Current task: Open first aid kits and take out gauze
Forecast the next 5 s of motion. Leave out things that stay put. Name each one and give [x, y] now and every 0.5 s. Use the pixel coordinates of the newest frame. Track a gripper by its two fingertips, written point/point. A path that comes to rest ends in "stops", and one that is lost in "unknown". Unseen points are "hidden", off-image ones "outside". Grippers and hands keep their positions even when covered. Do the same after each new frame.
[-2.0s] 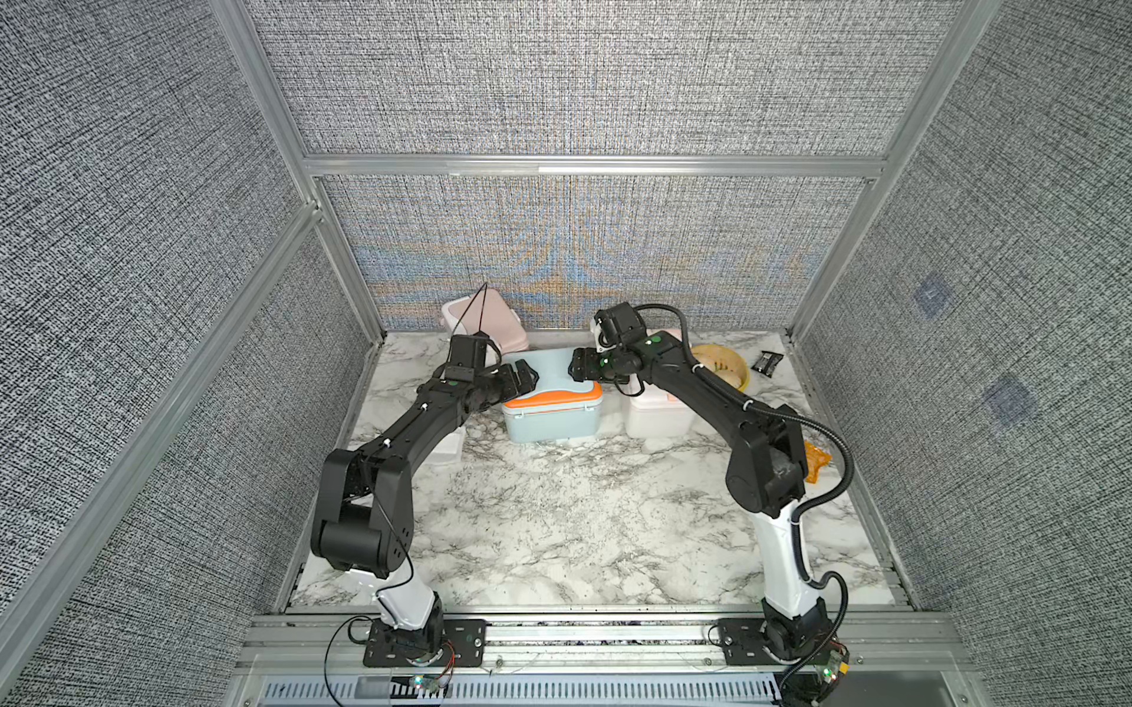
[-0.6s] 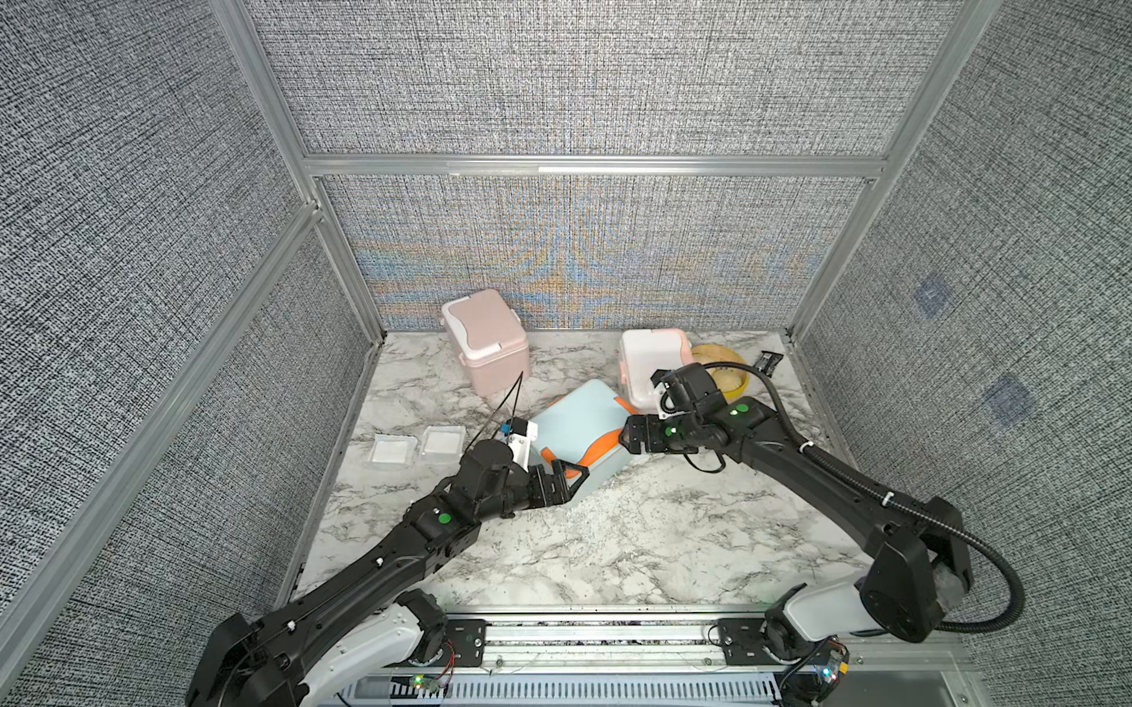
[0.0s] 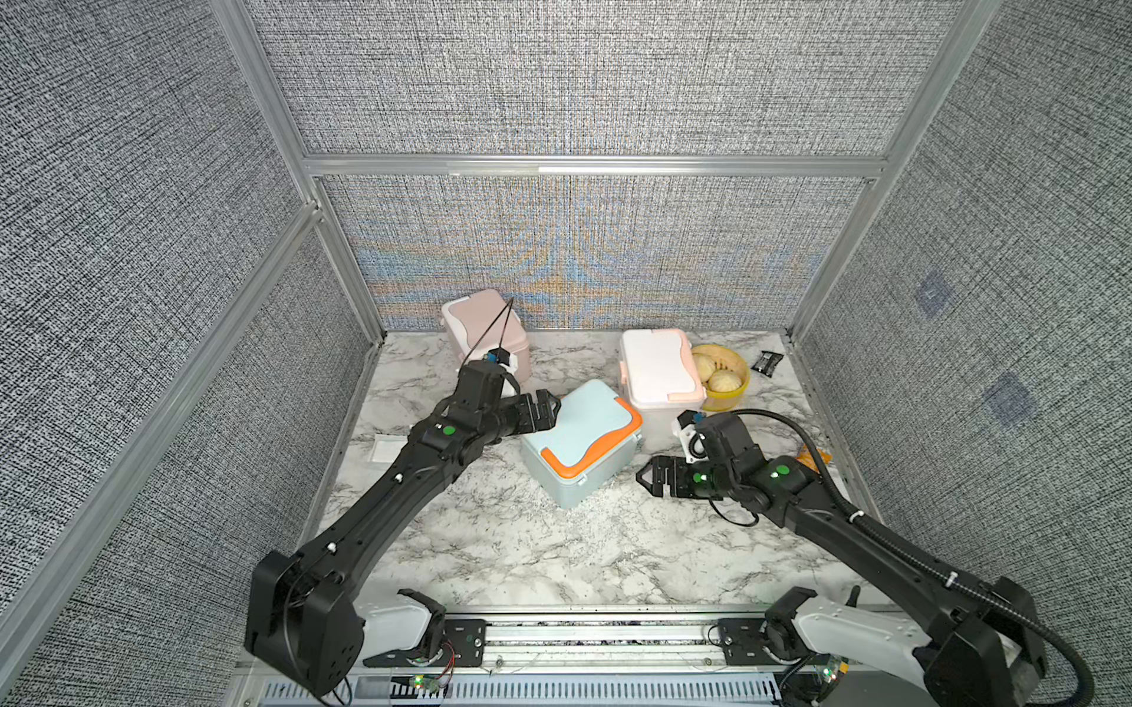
light blue first aid box with hinged lid: [582, 444] [604, 458] [628, 469] [641, 472] [655, 476] [668, 479] [674, 481] stops
robot's left gripper: [518, 410]/[559, 403] [559, 443]/[595, 439] [585, 466]/[621, 466] [611, 462]/[646, 463] [609, 482]/[641, 482] [620, 468]/[632, 457] [629, 478]/[637, 466] [628, 462]/[632, 451] [626, 470]/[632, 457] stops
robot's right gripper: [637, 476]/[674, 479] [638, 475]/[676, 479] [650, 456]/[691, 460] [649, 464]/[684, 464] [674, 467]/[718, 466] [657, 465]/[675, 461] [650, 462]/[668, 459] [645, 458]/[663, 455] [662, 472]/[687, 468] [653, 462]/[675, 459] [648, 456]/[669, 453]

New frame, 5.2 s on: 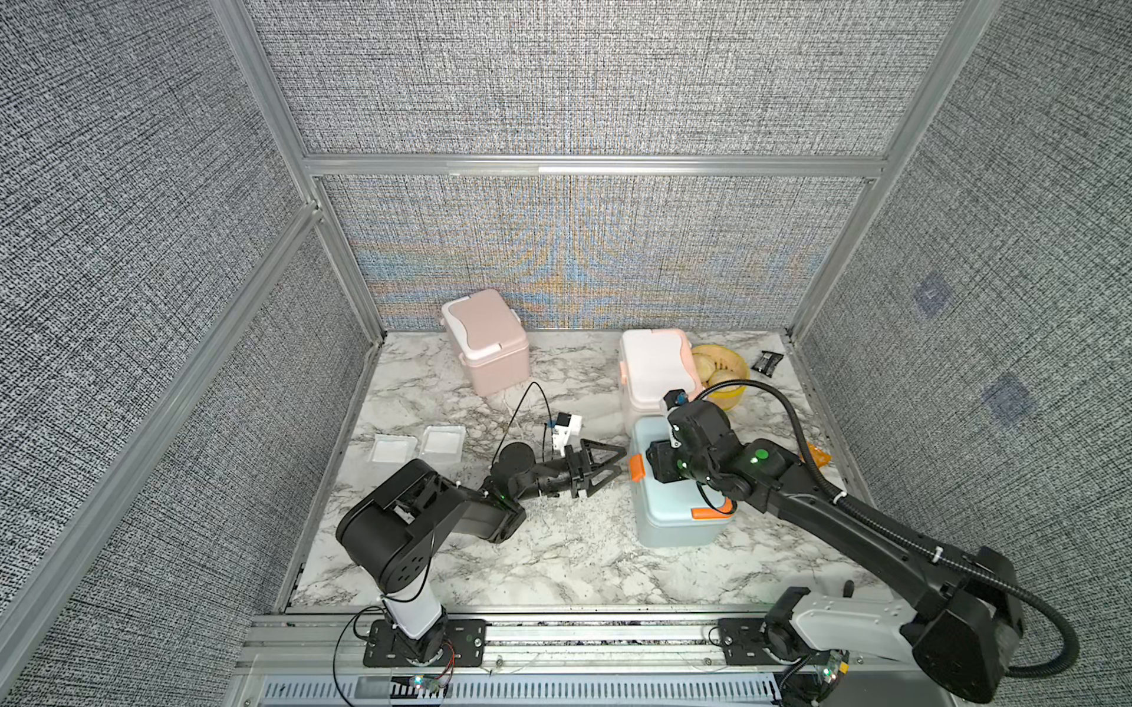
light blue first aid box with hinged lid: [681, 481] [681, 481] [681, 481] [681, 481] [681, 481] [676, 481] [674, 481] [674, 481] [654, 484] [660, 490] [681, 486]
robot's left gripper: [621, 470]/[625, 454] [614, 460]/[629, 448] [612, 465]/[652, 466] [590, 476]/[631, 477] [582, 474]/[622, 472] [618, 468]/[649, 465] [627, 467]/[656, 463] [630, 466]/[658, 456] [628, 454]/[652, 441] [699, 413]/[729, 404] [711, 404]/[751, 401]
robot's right gripper: [647, 458]/[670, 454] [683, 464]/[723, 463] [694, 470]/[731, 476] [692, 469]/[728, 475] [695, 462]/[732, 468] [694, 452]/[717, 458] [686, 448]/[707, 454] [683, 448]/[704, 454] [670, 456]/[699, 463] [732, 443]/[777, 456] [752, 450]/[802, 466]

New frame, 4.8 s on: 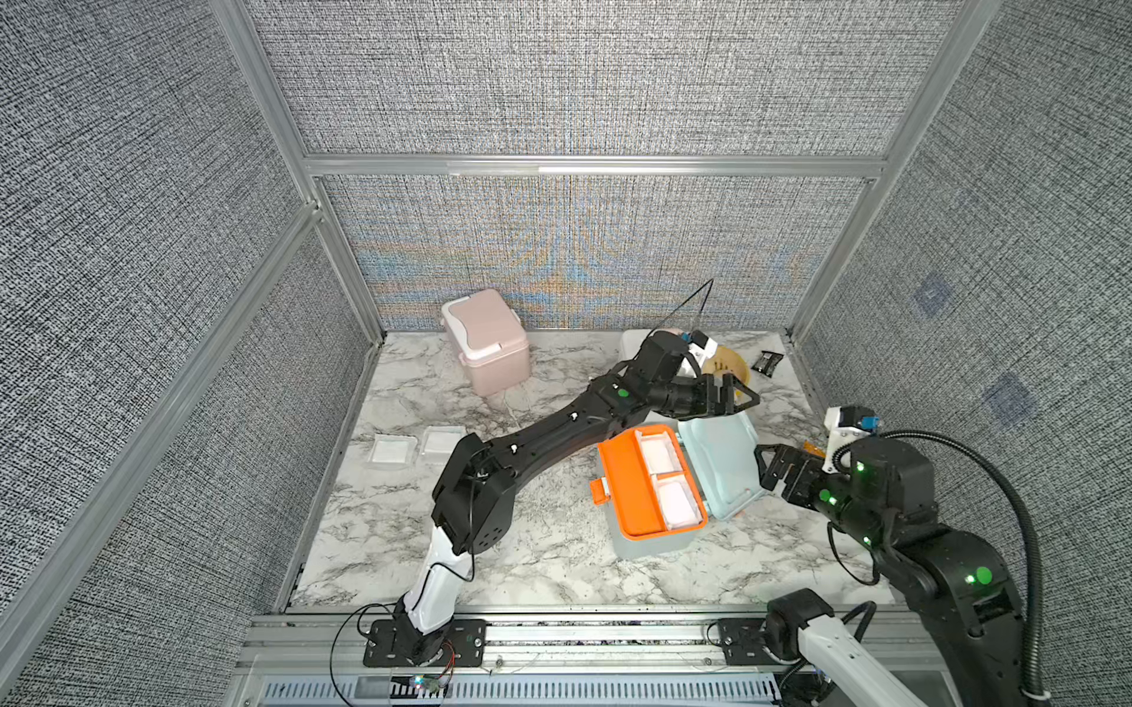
orange inner tray: [653, 483] [656, 483] [656, 483] [636, 474] stops
white gauze packet: [660, 454] [663, 454] [663, 454] [655, 453] [653, 452] [653, 452] [652, 452] [648, 449] [629, 446] [549, 442] [469, 442]
white gauze packet: [677, 502] [680, 500] [681, 500] [655, 499] stops
robot's left gripper: [721, 405]/[759, 399] [693, 400]/[735, 401] [643, 430]/[685, 432] [623, 425]/[666, 426] [600, 424]/[645, 425] [621, 439]/[656, 442] [631, 453]/[651, 457] [635, 450]/[638, 451] [626, 439]/[627, 439] [564, 432]/[565, 432] [460, 461]/[461, 460]
robot's right gripper: [757, 448]/[807, 464] [732, 459]/[780, 473] [691, 484]/[731, 496] [654, 506]/[689, 510] [677, 480]/[718, 482] [700, 470]/[742, 479] [703, 472]/[744, 482] [701, 473]/[741, 483] [694, 471]/[732, 480] [650, 454]/[678, 451] [602, 466]/[636, 455]

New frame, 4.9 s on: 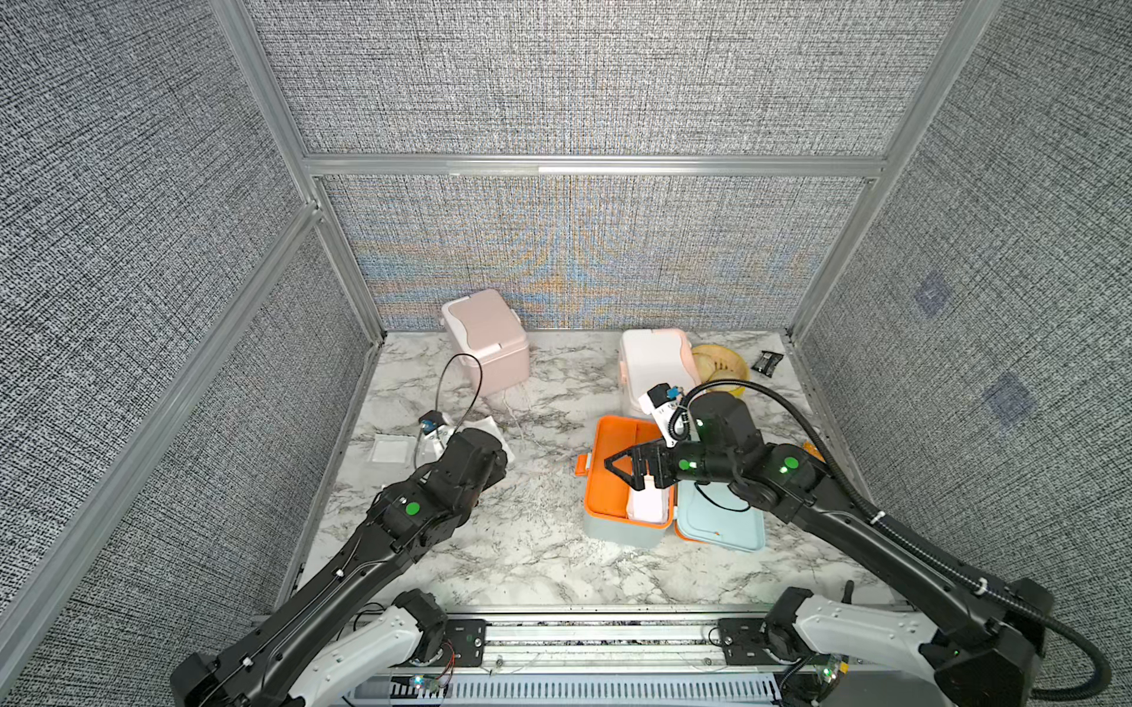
white gauze packet: [485, 438] [419, 461] [380, 485] stops
robot's left gripper: [480, 455]/[482, 454] [402, 493]/[404, 491] [379, 513]/[380, 510] [372, 512]/[375, 499] [377, 496]/[399, 448] [481, 447]/[523, 426] [613, 458]/[647, 467] [640, 474]/[662, 484] [625, 466]/[648, 475] [626, 479]/[631, 481] [629, 481]/[631, 482]
robot's right gripper: [606, 462]/[638, 451] [597, 471]/[635, 460] [605, 472]/[644, 461] [615, 479]/[655, 469] [639, 475]/[682, 467] [696, 454]/[742, 465] [709, 464]/[752, 480] stops

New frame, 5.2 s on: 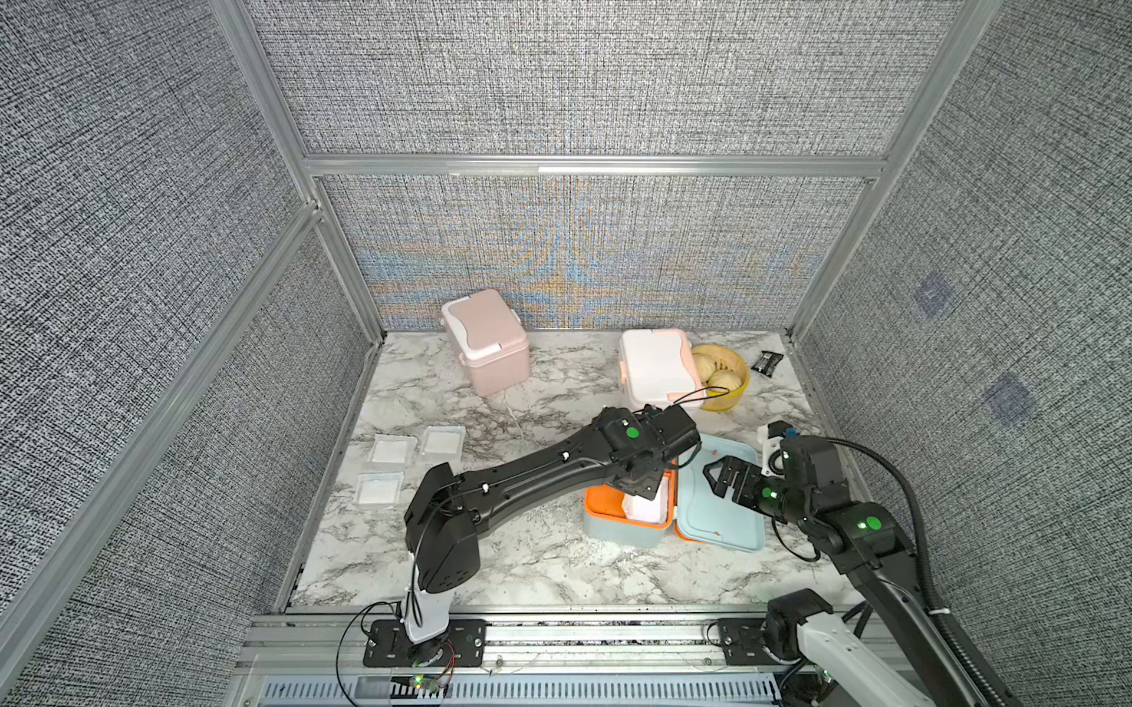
white gauze packet: [646, 498] [594, 470] [510, 471] hidden [433, 481] stops
robot's left gripper: [628, 477]/[630, 478] [577, 447]/[579, 448] [459, 462]/[461, 460] [440, 498]/[441, 496] [428, 502]/[428, 499] [423, 500]/[423, 497] [413, 499]/[423, 450] [465, 450]/[498, 419] [538, 470]/[572, 461] [557, 490]/[591, 486] [555, 493]/[588, 489]
robot's right gripper: [705, 469]/[745, 484] [676, 468]/[708, 472] [632, 483]/[667, 473] [631, 483]/[667, 473] [628, 485]/[665, 474] [628, 485]/[664, 474] [638, 481]/[676, 471] [638, 449]/[673, 451] [619, 444]/[642, 446] [615, 464]/[625, 464] [614, 466]/[615, 466]

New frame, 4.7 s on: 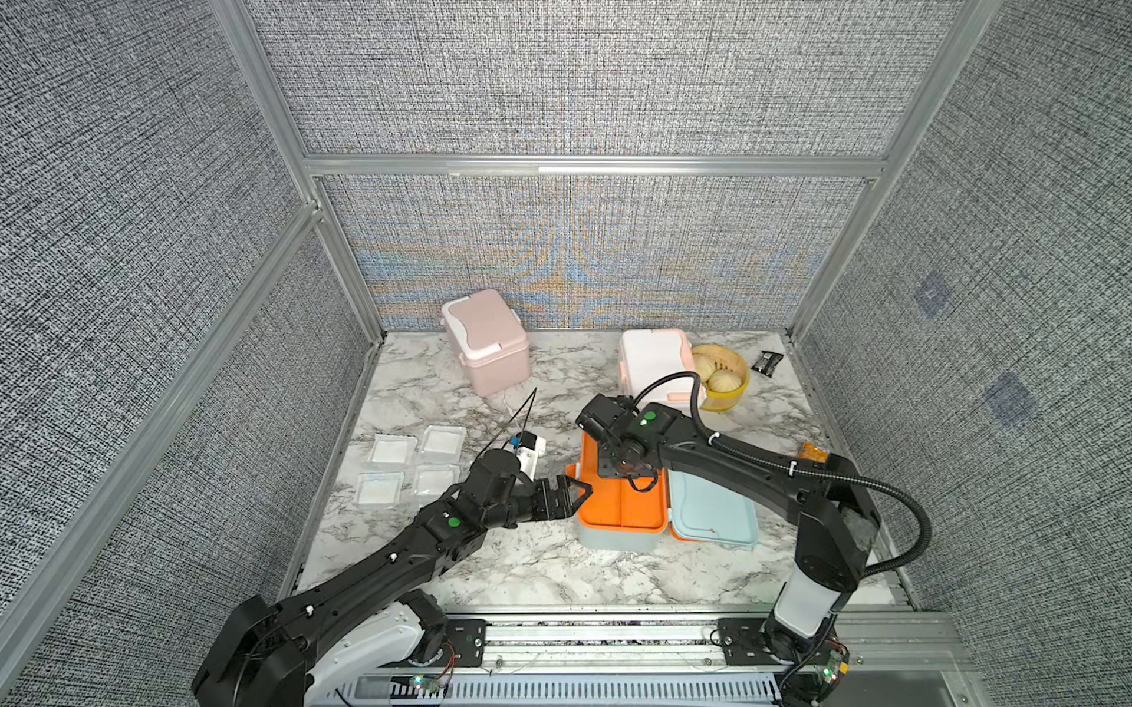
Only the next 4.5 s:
orange inner tray: [624, 477] [617, 483] [659, 475] [733, 467] [750, 461] [635, 447] [614, 468] [614, 479] stops
robot's left gripper: [557, 495]/[591, 490] [552, 491]/[585, 488] [540, 485]/[571, 485] [509, 458]/[541, 473] [489, 455]/[524, 472] [514, 471]/[555, 475] [503, 478]/[542, 480] [505, 479]/[544, 481] [509, 477]/[547, 479] [524, 470]/[562, 474]
robot's right gripper: [618, 465]/[621, 465] [612, 464]/[613, 464] [618, 448]/[619, 448] [712, 437]/[713, 437] [745, 439]/[746, 438] [631, 428]/[632, 428] [611, 454]/[612, 454] [610, 466]/[611, 466] [601, 468]/[619, 469] [612, 459]/[655, 459]

